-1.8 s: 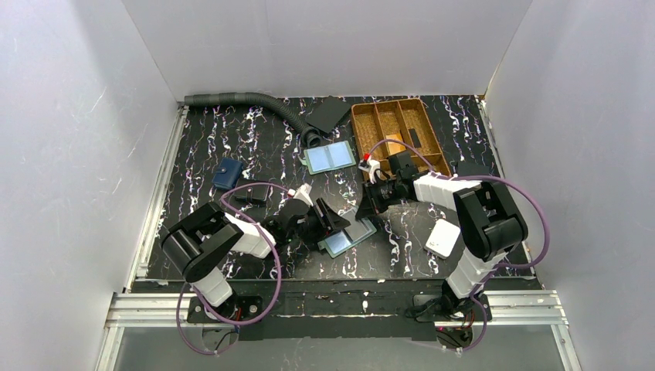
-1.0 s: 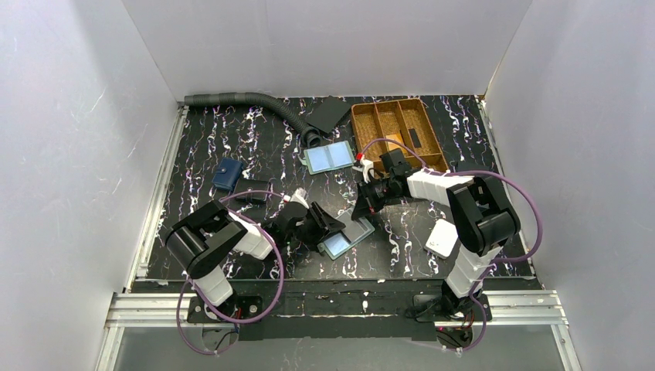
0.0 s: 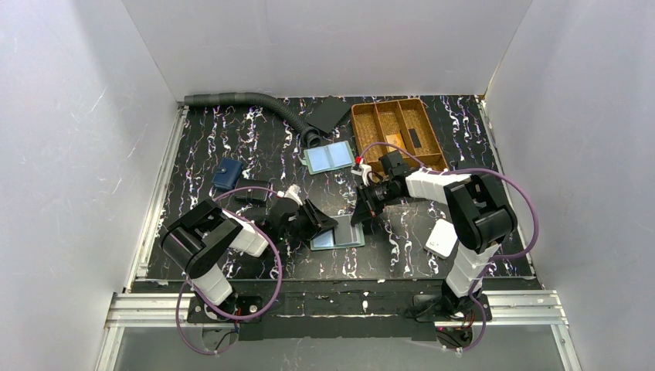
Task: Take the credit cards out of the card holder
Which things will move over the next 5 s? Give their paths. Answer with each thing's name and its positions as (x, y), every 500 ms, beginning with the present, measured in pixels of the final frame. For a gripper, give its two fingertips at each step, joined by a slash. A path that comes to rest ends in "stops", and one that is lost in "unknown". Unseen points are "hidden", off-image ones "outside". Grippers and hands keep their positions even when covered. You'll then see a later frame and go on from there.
light green card holder: (337, 233) (337, 233) (337, 233) (337, 233) (337, 233) (337, 233) (337, 233) (330, 233) (322, 234) (326, 235) (330, 236)
black credit card: (344, 232) (344, 232) (344, 232) (344, 232) (344, 232) (344, 232) (342, 232) (334, 232) (326, 233) (331, 234) (335, 236)
orange credit card: hidden hidden hidden hidden hidden hidden (345, 232) (338, 232) (331, 232) (335, 234) (340, 236)
left gripper: (338, 222)/(333, 228) (339, 225)/(334, 229) (339, 225)/(334, 230) (339, 225)/(334, 230) (339, 225)/(334, 230) (338, 226)/(334, 230) (336, 227)/(333, 231) (329, 228)/(326, 232) (321, 230)/(319, 233) (326, 230)/(324, 233) (330, 231)/(328, 234)

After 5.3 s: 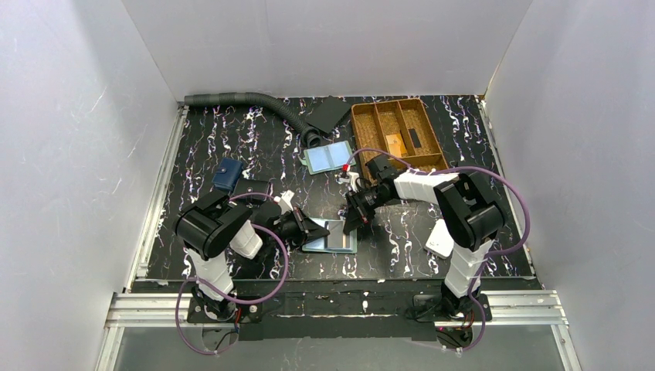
black credit card: (335, 236) (331, 235) (328, 235) (326, 235) (323, 235) (321, 236) (315, 226) (327, 222) (335, 221) (340, 221) (349, 216)
left gripper: (330, 231)/(327, 234) (326, 232)/(324, 234) (324, 232)/(322, 234) (321, 233)/(319, 235) (318, 234)/(316, 236) (315, 235)/(313, 237) (309, 225)/(308, 228) (321, 221)/(320, 224) (327, 219)/(324, 223) (330, 216)/(326, 223) (326, 207)/(317, 216)
right gripper: (344, 233)/(348, 234) (340, 231)/(344, 232) (338, 230)/(342, 231) (338, 230)/(342, 231) (338, 230)/(342, 231) (338, 230)/(342, 231) (339, 231)/(343, 232) (345, 222)/(349, 230) (347, 218)/(350, 226) (347, 216)/(351, 221) (353, 213)/(355, 216)

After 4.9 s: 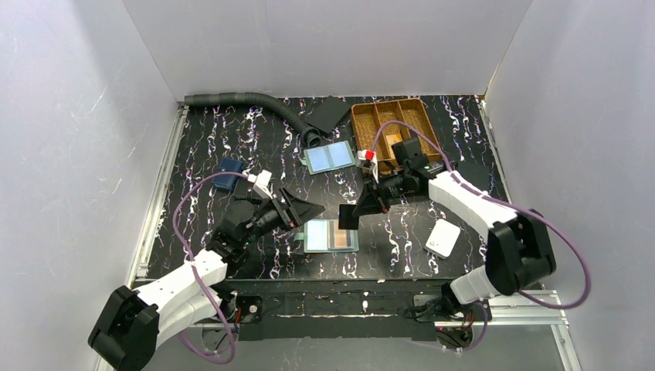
black credit card: (349, 216) (350, 217) (351, 217) (347, 215) (343, 214) (336, 217) (329, 223) (332, 217) (337, 207) (337, 202) (399, 150)
left gripper: (325, 208)/(315, 216) (328, 204)/(322, 216) (330, 199)/(329, 216) (334, 201)/(333, 213) (338, 203)/(336, 210) (333, 208)/(332, 213) (326, 214)/(325, 218) (328, 209)/(327, 213) (333, 199)/(331, 203) (334, 195)/(331, 201) (311, 216)/(304, 228)
right gripper: (352, 212)/(355, 215) (354, 215)/(356, 218) (357, 217)/(357, 221) (352, 216)/(353, 220) (347, 214)/(348, 220) (349, 213)/(360, 218) (354, 211)/(376, 216) (350, 192)/(368, 196) (344, 201)/(353, 206) (343, 201)/(346, 205) (402, 151)/(405, 155)

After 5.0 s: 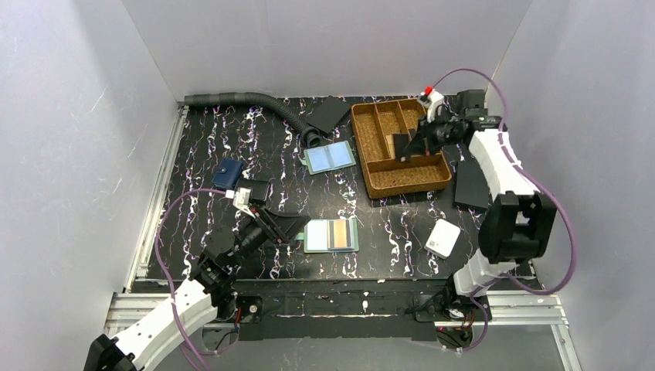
black credit card: (402, 148) (425, 120) (421, 128) (415, 133) (416, 138) stops
left gripper: (310, 217)/(303, 230) (313, 228)/(305, 237) (313, 229)/(305, 237) (313, 229)/(305, 237) (313, 227)/(305, 236) (317, 227)/(309, 235) (323, 228)/(315, 234) (329, 228)/(319, 232) (334, 228)/(324, 231) (337, 229)/(325, 231) (339, 230)/(327, 231)
right gripper: (405, 149)/(408, 153) (427, 119)/(429, 124) (425, 123)/(428, 127) (419, 126)/(423, 130) (422, 126)/(429, 131) (419, 135)/(426, 140) (411, 151)/(419, 158) (406, 168)/(413, 174) (400, 184)/(407, 191) stops

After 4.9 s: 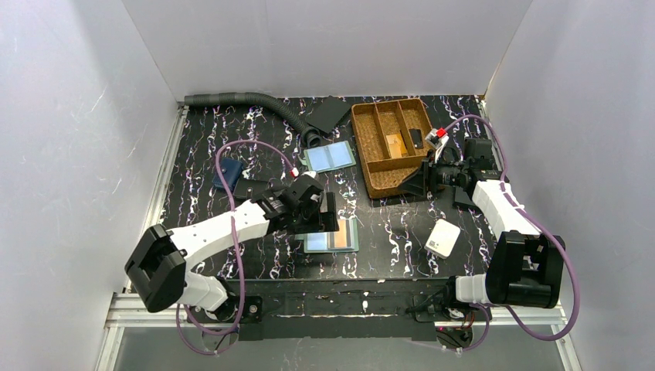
light green card holder: (331, 236) (331, 236) (331, 236) (331, 236) (331, 236) (331, 236) (331, 236) (330, 236) (322, 233) (319, 232) (316, 231)
orange credit card: (340, 235) (340, 235) (340, 235) (340, 235) (340, 235) (340, 235) (340, 235) (337, 235) (319, 231) (310, 227) (306, 225)
left gripper: (339, 230)/(326, 231) (340, 234)/(328, 235) (343, 238)/(331, 238) (346, 239)/(334, 237) (349, 239)/(337, 237) (348, 241)/(336, 239) (348, 241)/(335, 239) (342, 241)/(332, 239) (325, 237)/(316, 237) (314, 232)/(306, 232) (308, 229)/(301, 228)

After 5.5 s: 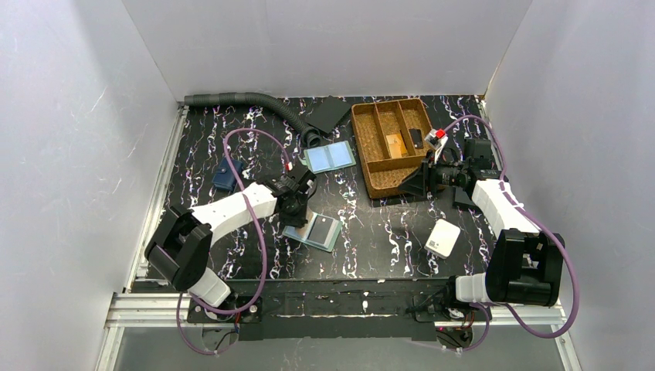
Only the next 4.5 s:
light green card holder: (312, 230) (312, 229) (316, 226) (327, 217) (331, 219) (336, 220) stops
orange credit card: (303, 223) (304, 221) (313, 220) (327, 213) (331, 214) (336, 215) stops
left gripper: (303, 225)/(297, 224) (303, 221)/(300, 221) (313, 219)/(311, 223) (326, 212)/(324, 215) (330, 214)/(328, 217) (335, 215)/(332, 219) stops
right gripper: (399, 187)/(406, 194) (395, 189)/(402, 196) (371, 204)/(378, 208) (348, 215)/(352, 219) (345, 215)/(348, 219) stops

